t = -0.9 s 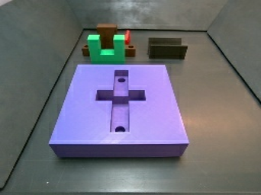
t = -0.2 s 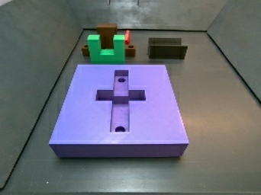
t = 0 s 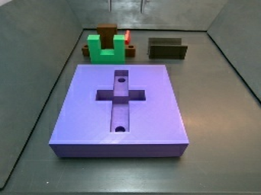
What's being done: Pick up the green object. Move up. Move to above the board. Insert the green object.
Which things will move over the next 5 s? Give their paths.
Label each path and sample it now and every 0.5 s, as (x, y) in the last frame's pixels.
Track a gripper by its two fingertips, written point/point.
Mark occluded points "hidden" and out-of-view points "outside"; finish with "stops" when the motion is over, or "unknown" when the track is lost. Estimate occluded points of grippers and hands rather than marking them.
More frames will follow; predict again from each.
green U-shaped block: (107, 50) (107, 50) (107, 50) (107, 50) (107, 50) (109, 49) (108, 48) (107, 44) (105, 26) (103, 7) hidden
gripper: (140, 10)/(110, 9) (142, 22)/(112, 21) (140, 34)/(111, 33) (138, 41)/(109, 40) (136, 48)/(107, 47) (129, 47)/(116, 46) (127, 46)/(114, 45) (126, 45)/(113, 45) (128, 41)/(115, 41) (127, 5)/(112, 5) outside

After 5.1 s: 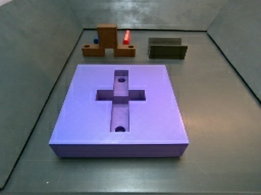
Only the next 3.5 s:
green U-shaped block: hidden hidden (104, 0) (115, 34) (126, 68) (121, 76) (118, 78) (118, 85)
gripper: outside outside outside (154, 16)/(128, 17) (157, 59)/(136, 59) (151, 69)/(131, 70) (147, 69)/(128, 70) (146, 79)/(127, 80)

